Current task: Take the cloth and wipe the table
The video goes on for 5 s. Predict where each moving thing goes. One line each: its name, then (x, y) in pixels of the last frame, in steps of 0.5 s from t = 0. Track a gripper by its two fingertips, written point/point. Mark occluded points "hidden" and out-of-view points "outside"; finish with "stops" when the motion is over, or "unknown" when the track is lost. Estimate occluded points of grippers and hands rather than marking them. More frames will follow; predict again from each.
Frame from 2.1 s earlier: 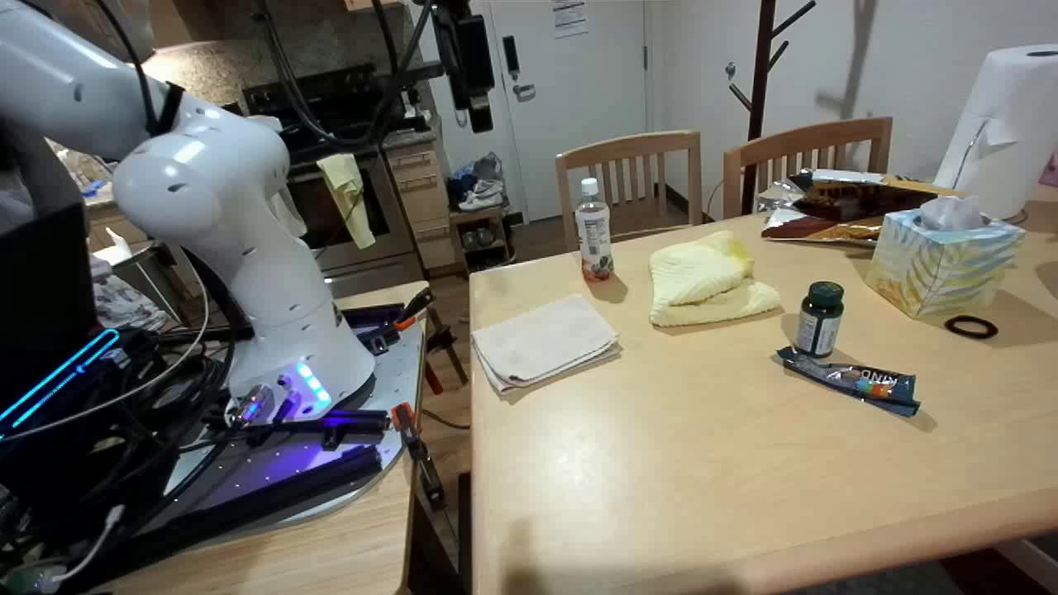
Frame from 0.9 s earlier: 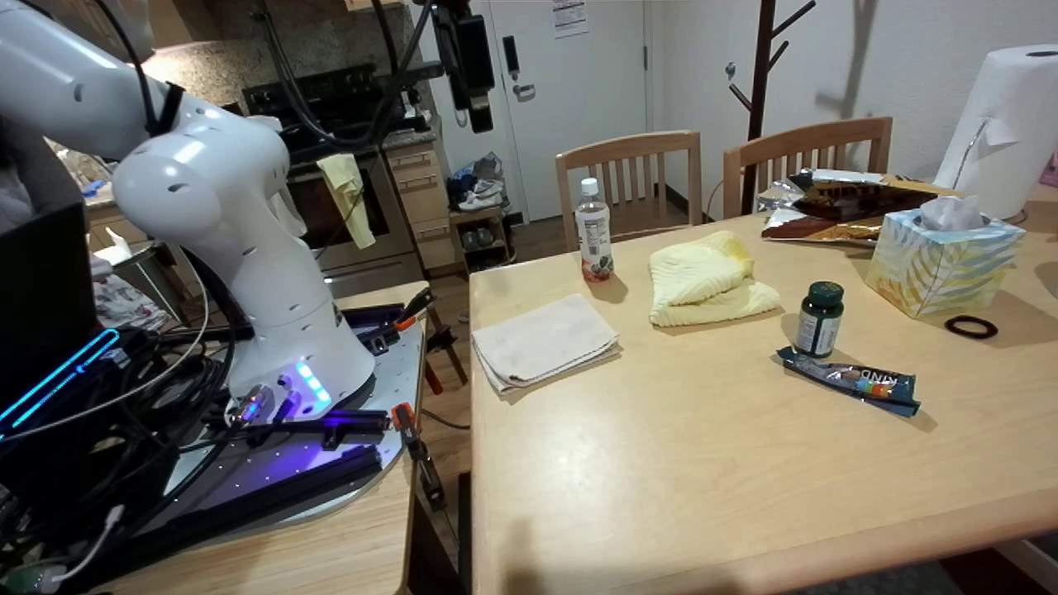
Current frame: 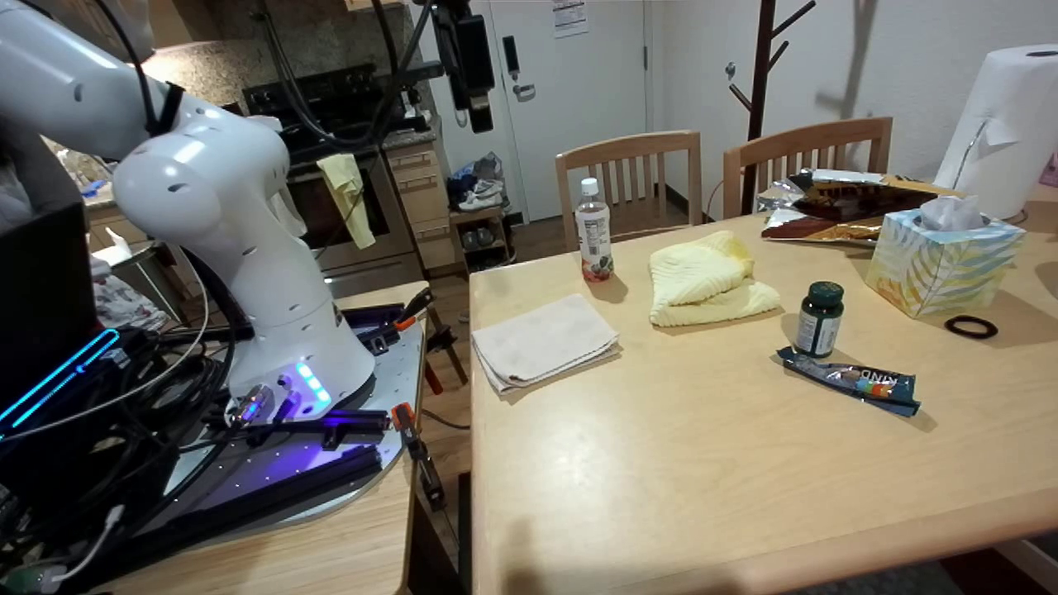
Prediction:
gripper: (481, 130)/(466, 111) (481, 130)/(466, 111) (484, 130)/(468, 110) (536, 152)/(509, 128) (558, 208)/(530, 183) (601, 223)/(565, 208) (594, 255)/(564, 234) (580, 293)/(555, 270) (570, 321)/(544, 297) (571, 335)/(545, 313) (579, 335)/(562, 319)

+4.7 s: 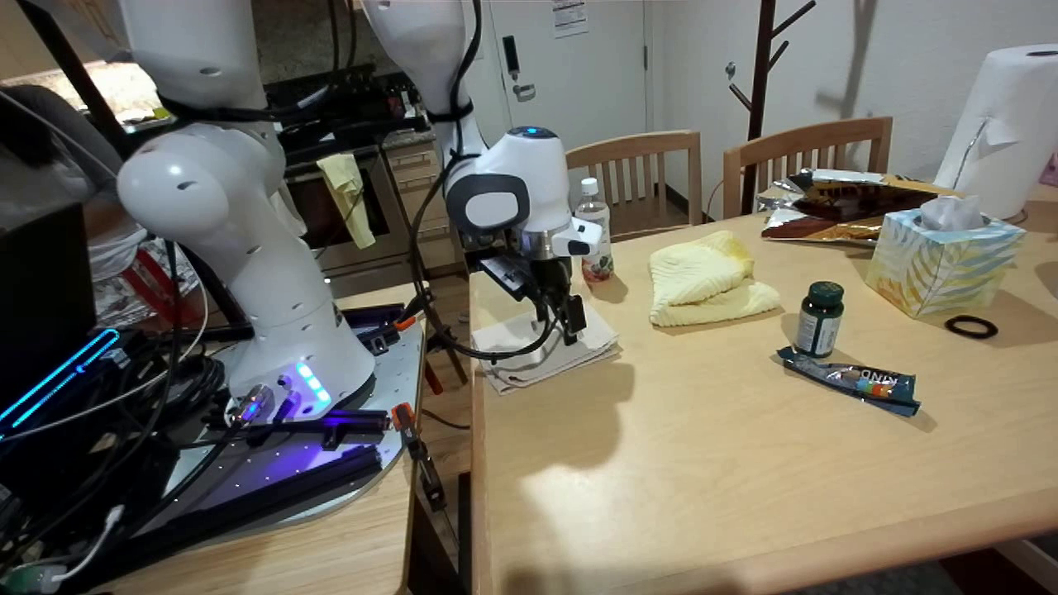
folded white cloth: (544, 342) (558, 335) (571, 329) (577, 334) (592, 346) (594, 377) (596, 408) (600, 385) (604, 341) (616, 346) (628, 357)
gripper: (569, 343)/(544, 320) (585, 326)/(572, 313) (592, 308)/(591, 306) (596, 314)/(594, 312) (618, 333)/(617, 332) (626, 369)/(625, 367) (628, 381)/(627, 379) (630, 345)/(628, 342) (623, 302)/(622, 300) (646, 300)/(644, 298) (652, 326)/(650, 324)

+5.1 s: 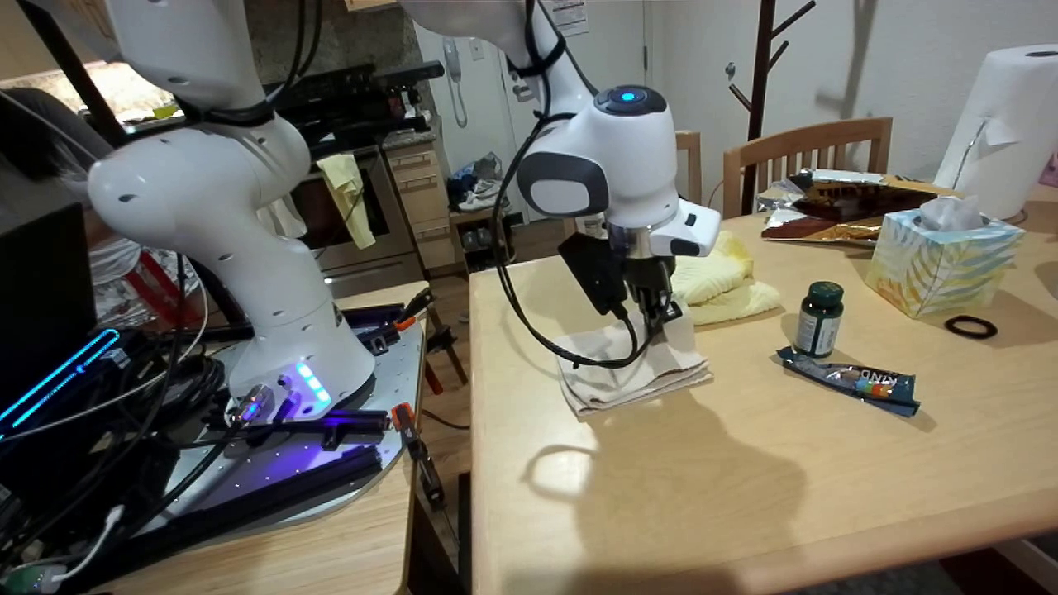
folded white cloth: (632, 360) (629, 350) (640, 339) (636, 349) (633, 355) (635, 359) (643, 377) (657, 409) (671, 442) (678, 458) (675, 421)
gripper: (654, 331)/(652, 328) (649, 315)/(648, 313) (661, 304)/(659, 302) (651, 326)/(649, 324) (651, 325)/(650, 323) (655, 337)/(653, 335) (670, 355)/(668, 353) (692, 387)/(691, 385) (708, 435)/(707, 432) (715, 449)/(714, 445) (708, 405)/(707, 403)

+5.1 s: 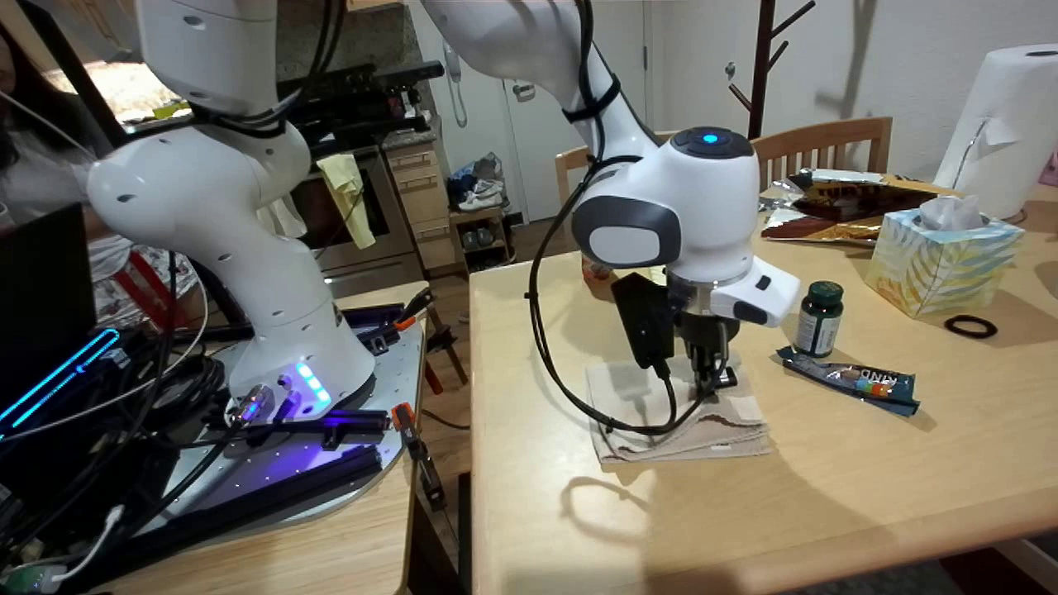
folded white cloth: (674, 408) (662, 371) (655, 362) (630, 415) (615, 456) (606, 490) (606, 460) (602, 407) (595, 388) (587, 406) (580, 424)
gripper: (704, 393)/(703, 390) (686, 360)/(685, 357) (679, 353)/(679, 350) (669, 392)/(669, 389) (642, 468)/(641, 465) (647, 478)/(646, 475) (642, 444)/(641, 442) (628, 388)/(627, 386) (622, 346)/(620, 344) (621, 344)/(620, 342) (620, 389)/(620, 386)

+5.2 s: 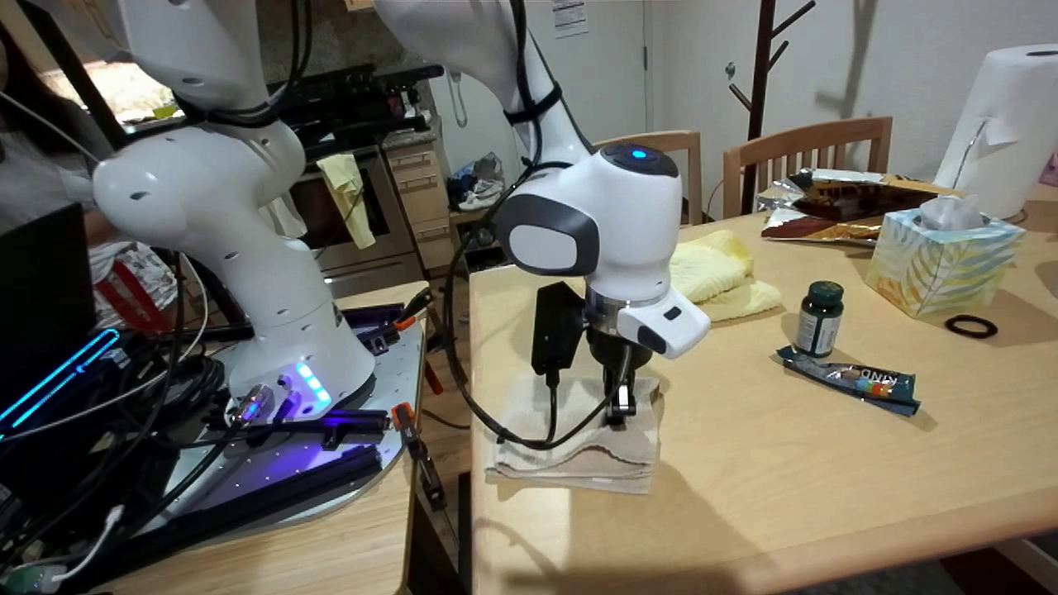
folded white cloth: (577, 431) (570, 451) (586, 420) (594, 391) (592, 373) (581, 376) (562, 408) (553, 435) stops
gripper: (613, 420)/(613, 417) (609, 442)/(608, 439) (621, 408)/(620, 405) (620, 362)/(619, 360) (617, 354)/(616, 352) (612, 360)/(611, 358) (597, 401)/(597, 399) (587, 430)/(588, 427) (588, 430)/(588, 427) (585, 443)/(586, 416) (589, 439)/(585, 391)

